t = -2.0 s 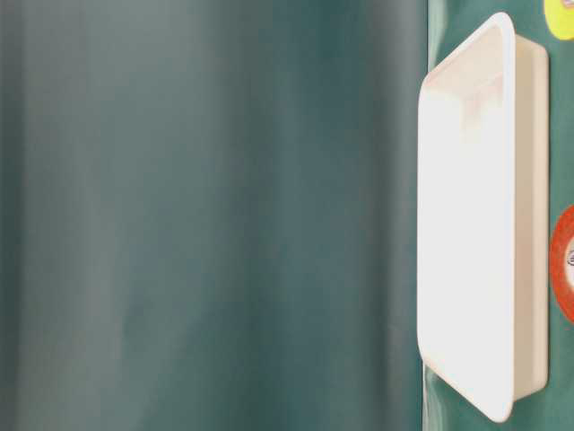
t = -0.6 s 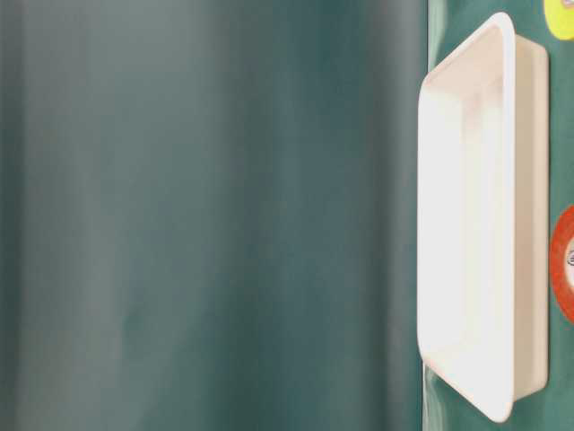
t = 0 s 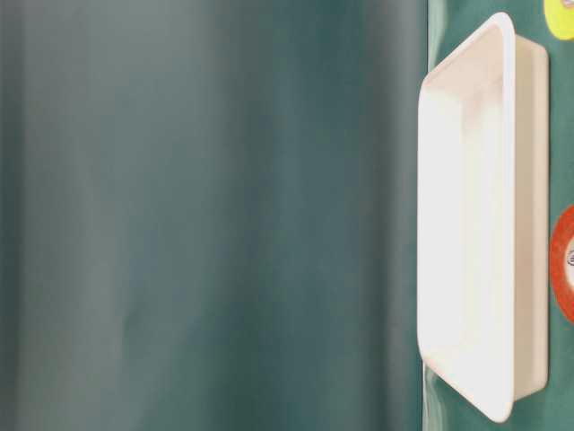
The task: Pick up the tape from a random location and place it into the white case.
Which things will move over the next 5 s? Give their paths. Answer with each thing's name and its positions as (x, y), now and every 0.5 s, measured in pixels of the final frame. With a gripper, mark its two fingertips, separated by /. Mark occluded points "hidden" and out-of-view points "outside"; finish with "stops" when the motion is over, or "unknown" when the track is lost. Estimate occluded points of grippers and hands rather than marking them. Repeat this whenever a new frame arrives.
black tape roll: hidden hidden hidden (100, 363) (148, 328) (162, 325) (181, 248) (194, 213) (275, 213) (373, 217) (455, 233)
left gripper: outside outside outside (110, 371)/(107, 345) (156, 331)/(154, 319) (170, 326)/(168, 319) (188, 251)/(185, 244) (201, 216)/(198, 211) (280, 216)/(277, 211) (377, 221)/(373, 216) (457, 237)/(452, 233)

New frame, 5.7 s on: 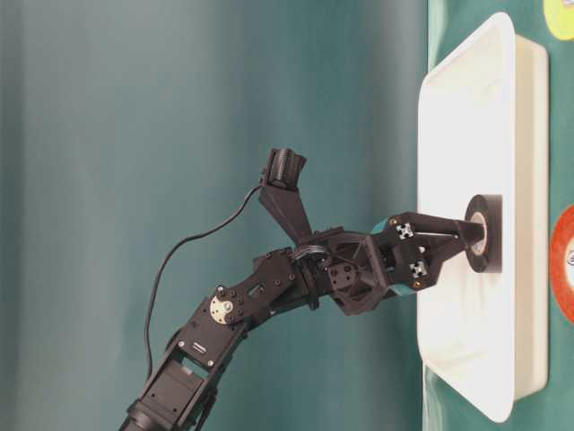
left gripper: (485, 233)/(481, 230) (481, 237)/(478, 234) (364, 244)/(361, 239) (216, 252)/(213, 244) (221, 255)/(216, 247) (220, 268)/(214, 248) (214, 296)/(209, 271) (161, 379)/(162, 344) outside outside outside

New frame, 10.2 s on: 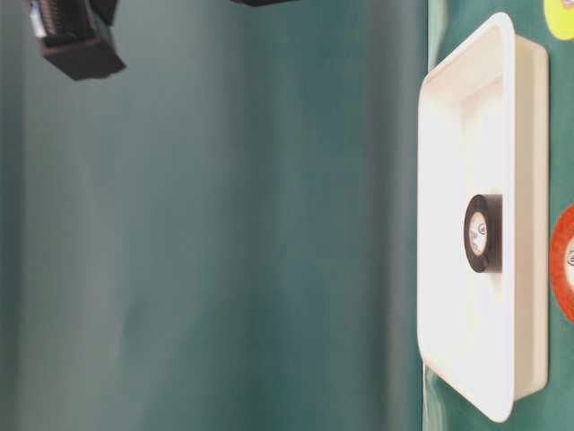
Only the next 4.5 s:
yellow tape roll: (566, 8) (566, 8) (566, 8) (566, 8) (566, 8) (564, 8) (541, 12) (449, 25) (305, 24) (218, 11)
right gripper: outside outside outside (569, 2)/(571, 0) outside outside (529, 2)/(538, 0) (446, 11)/(455, 2) (304, 12)/(311, 2) (218, 1)/(222, 0)

